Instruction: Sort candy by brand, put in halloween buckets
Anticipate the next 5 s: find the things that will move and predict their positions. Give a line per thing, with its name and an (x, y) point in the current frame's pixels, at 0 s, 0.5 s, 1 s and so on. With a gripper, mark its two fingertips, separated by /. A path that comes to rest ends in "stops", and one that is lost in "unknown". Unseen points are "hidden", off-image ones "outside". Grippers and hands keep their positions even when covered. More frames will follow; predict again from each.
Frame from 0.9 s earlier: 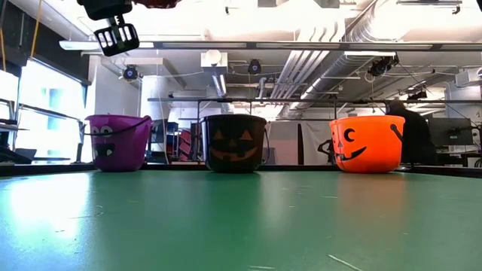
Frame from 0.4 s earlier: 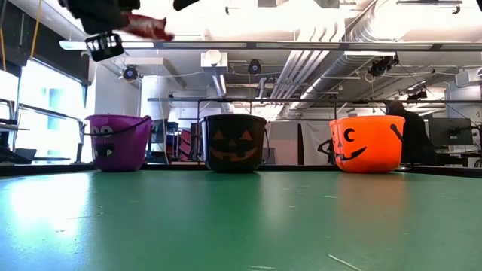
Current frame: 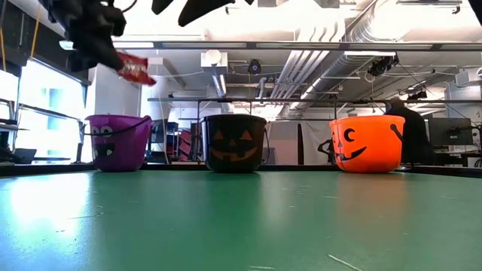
red candy packet: (133, 69) (125, 87) (128, 100) hidden hidden hidden hidden hidden hidden hidden hidden
robot's left gripper: (121, 68)/(121, 68) (116, 89)/(116, 89) (121, 106)/(121, 106) (121, 106)/(125, 104) (126, 62)/(130, 56) (117, 11)/(117, 11) outside outside outside outside (145, 2)/(145, 2)
robot's right gripper: (158, 10)/(181, 22) (159, 19)/(181, 30) (160, 22)/(182, 32) (158, 20)/(180, 31) (162, 33)/(176, 40) (154, 32)/(154, 32) (151, 30)/(151, 30) (151, 52)/(151, 52) (213, 50)/(213, 50) (299, 34)/(299, 34) (349, 59)/(349, 59)

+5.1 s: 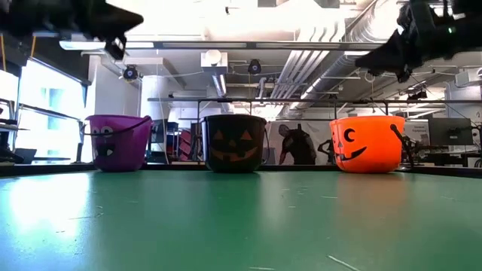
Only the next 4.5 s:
robot's left gripper: (144, 15)/(144, 15) (123, 48)/(123, 48) (127, 70)/(127, 70) (130, 79)/(130, 79) stops
robot's right gripper: (354, 63)/(354, 63) (367, 79)/(367, 79) (367, 78)/(367, 78) (368, 84)/(368, 84) stops

